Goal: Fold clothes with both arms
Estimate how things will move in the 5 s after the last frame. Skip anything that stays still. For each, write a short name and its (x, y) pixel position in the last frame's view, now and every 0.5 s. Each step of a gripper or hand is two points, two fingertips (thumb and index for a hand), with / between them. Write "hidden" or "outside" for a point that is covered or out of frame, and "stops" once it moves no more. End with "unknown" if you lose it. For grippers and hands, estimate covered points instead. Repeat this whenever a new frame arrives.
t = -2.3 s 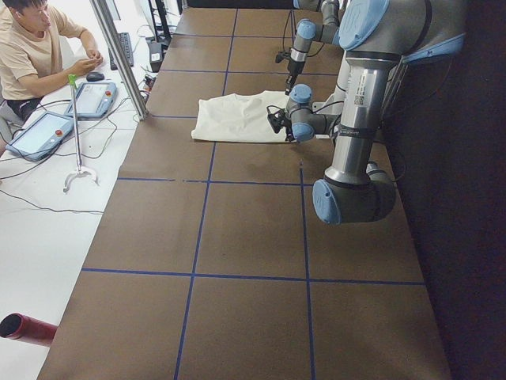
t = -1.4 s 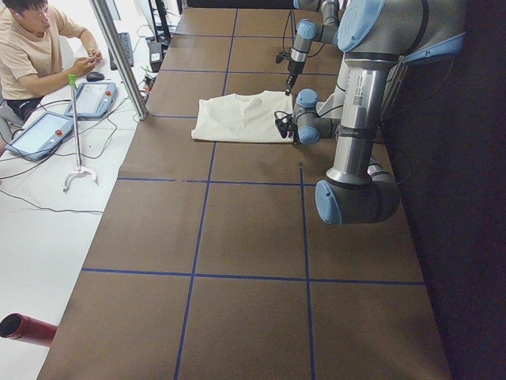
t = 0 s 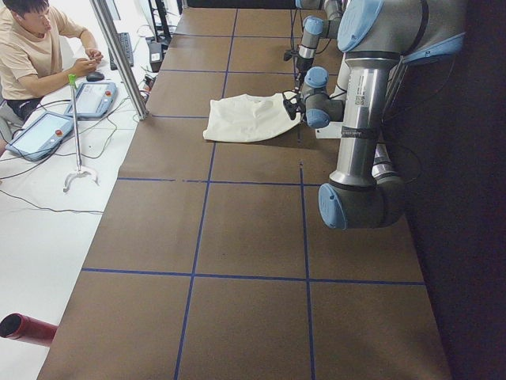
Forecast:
cream cloth garment: (251, 118) (247, 118) (242, 118) (239, 118) stops
robot's left gripper: (302, 121)/(302, 121) (281, 108)/(281, 107) (244, 114)/(243, 114) (225, 122)/(225, 122) (217, 127)/(217, 127) (209, 125)/(209, 123) (218, 132)/(218, 132) (232, 134)/(232, 134) (239, 134)/(239, 134) (252, 132)/(252, 132) (260, 132)/(261, 132)
robot's right gripper: (296, 93)/(296, 93) (282, 82)/(282, 82) (255, 83)/(256, 82) (239, 85)/(240, 85) (233, 92)/(233, 91) (228, 95)/(229, 94) stops

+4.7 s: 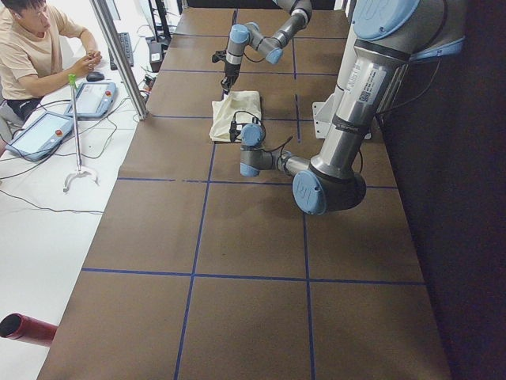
hand on the left: (95, 59)/(100, 58) (93, 60)/(98, 59) (92, 61)/(96, 61) (92, 61)/(96, 61) (92, 61)/(96, 61) (91, 60)/(96, 59) (90, 59)/(95, 58) (89, 59)/(94, 58) (87, 60)/(92, 60) (86, 61)/(90, 62) (86, 63)/(91, 64)
robot's left gripper: (255, 131)/(255, 131) (264, 135)/(264, 135) (255, 127)/(255, 127) (249, 117)/(249, 117) (255, 125)/(255, 125) (256, 134)/(256, 134) (259, 138)/(259, 138) (266, 142)/(266, 142) (256, 165)/(256, 165) (232, 209)/(232, 209) (209, 240)/(210, 238)
robot's right gripper: (227, 94)/(227, 94) (227, 94)/(227, 94) (224, 93)/(227, 91) (219, 84)/(228, 79) (219, 83)/(228, 78) (219, 83)/(228, 78) (219, 83)/(228, 77) (220, 80)/(229, 75) (225, 60)/(231, 54) (230, 28)/(233, 21) (241, 8)/(241, 2)

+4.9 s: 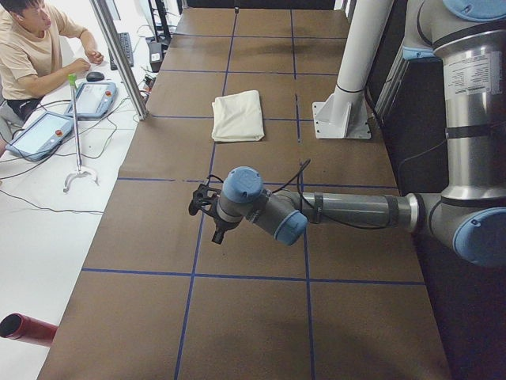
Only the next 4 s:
robot's left gripper: (211, 239)/(211, 238) (219, 262)/(224, 242) (238, 293)/(246, 265) (244, 283)/(251, 255) (240, 269)/(248, 242) stops

